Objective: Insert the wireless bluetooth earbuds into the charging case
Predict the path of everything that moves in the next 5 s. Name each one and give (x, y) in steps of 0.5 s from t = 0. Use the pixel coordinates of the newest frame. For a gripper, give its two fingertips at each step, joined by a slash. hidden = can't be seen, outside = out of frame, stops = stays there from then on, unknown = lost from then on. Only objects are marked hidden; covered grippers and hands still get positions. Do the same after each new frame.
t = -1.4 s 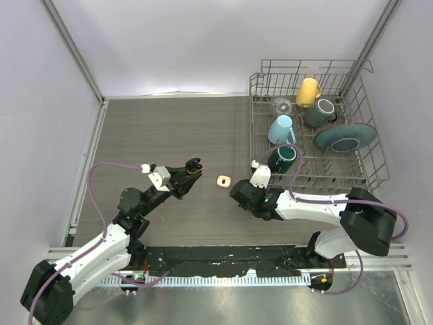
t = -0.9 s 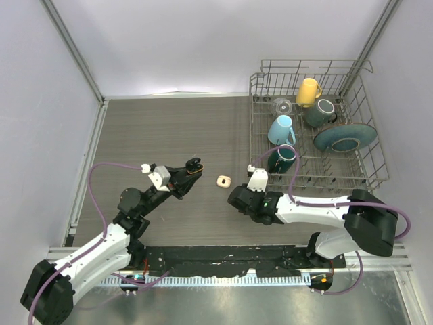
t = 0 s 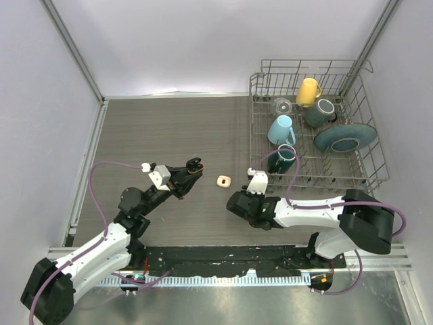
robot's right gripper: (244, 201)/(250, 202) (244, 202)/(252, 203) (244, 203)/(251, 203) (245, 202)/(251, 203) (245, 208)/(249, 209) (241, 218)/(251, 218) (236, 213)/(248, 213) (237, 217)/(247, 216) stops

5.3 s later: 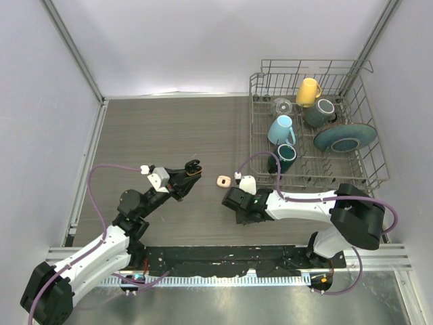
robot's right gripper: (241, 218)/(248, 217) (242, 217)/(247, 217) (236, 186)/(241, 186) (225, 158)/(229, 157) (206, 159)/(209, 158) (199, 164)/(203, 162) (197, 165)/(200, 163) (195, 166)/(198, 165) (195, 167)/(199, 165) (194, 165)/(198, 163) (192, 164)/(196, 162)

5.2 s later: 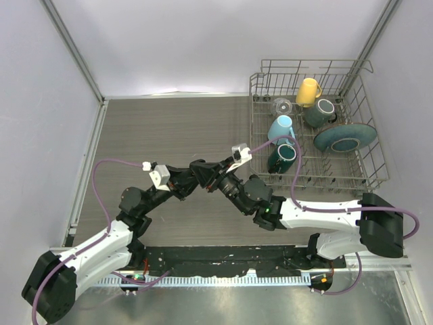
black earbud: hidden hidden hidden hidden hidden hidden hidden hidden hidden (243, 153) (231, 156)
robot's right gripper: (192, 164)/(196, 162) (198, 159)/(202, 157) (224, 148)/(229, 148) (265, 151)/(269, 153) (264, 158)/(269, 160) (265, 164)/(270, 166) (266, 165)/(271, 167) (267, 165)/(271, 167) (267, 163)/(272, 165) (261, 149)/(265, 151) (225, 154)/(228, 153)

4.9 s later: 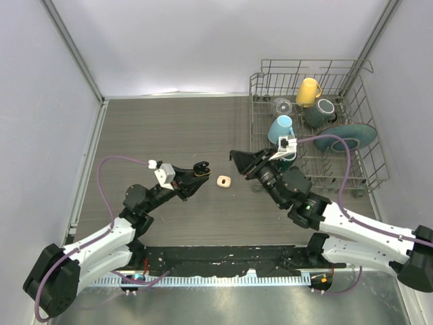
robot's right gripper: (232, 151)/(236, 151) (209, 158)/(212, 156) (200, 161)/(204, 159) stops

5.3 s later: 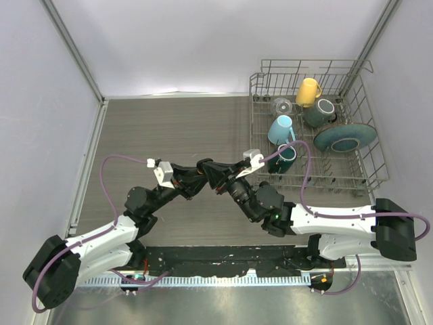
robot's right gripper: (204, 164)/(208, 162) (204, 165)/(208, 163) (201, 163)/(205, 161) (199, 162)/(203, 160) (199, 163)/(203, 161) (202, 166)/(206, 164) (202, 167)/(206, 165) (200, 166)/(204, 164) (199, 166)/(204, 164) (197, 165)/(210, 159) (203, 157)/(219, 150)

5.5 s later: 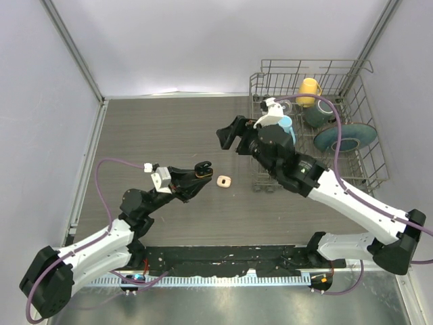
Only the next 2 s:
black charging case: (204, 169) (208, 171) (212, 174) (215, 180) (216, 185)
robot's left gripper: (208, 171)/(210, 176) (210, 173)/(213, 179) (215, 173)/(217, 178) (214, 171)/(217, 175) (215, 197)/(219, 198)
robot's right gripper: (218, 132)/(239, 134) (220, 139)/(239, 141) (207, 159)/(226, 157) (228, 167)/(248, 165) (233, 167)/(254, 167)

